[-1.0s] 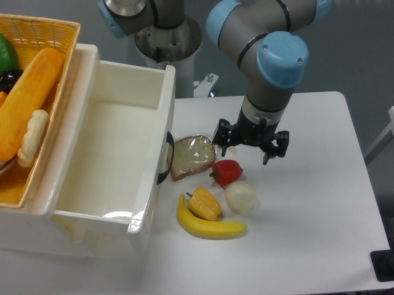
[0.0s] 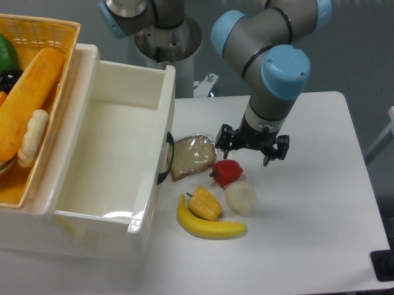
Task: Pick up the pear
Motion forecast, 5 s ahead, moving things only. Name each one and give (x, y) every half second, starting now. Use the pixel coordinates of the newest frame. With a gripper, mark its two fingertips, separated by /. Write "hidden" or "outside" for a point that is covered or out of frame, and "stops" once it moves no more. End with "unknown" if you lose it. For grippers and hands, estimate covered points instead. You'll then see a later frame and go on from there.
gripper: (263, 163)/(227, 156) (259, 171)/(224, 169) (260, 181)/(227, 185) (263, 185)/(232, 191) (261, 187)/(231, 194) (259, 188)/(230, 195) (258, 191)/(229, 198) (256, 192)/(227, 200) (254, 193)/(225, 200) (251, 194)/(227, 200) (255, 196)/(232, 200)

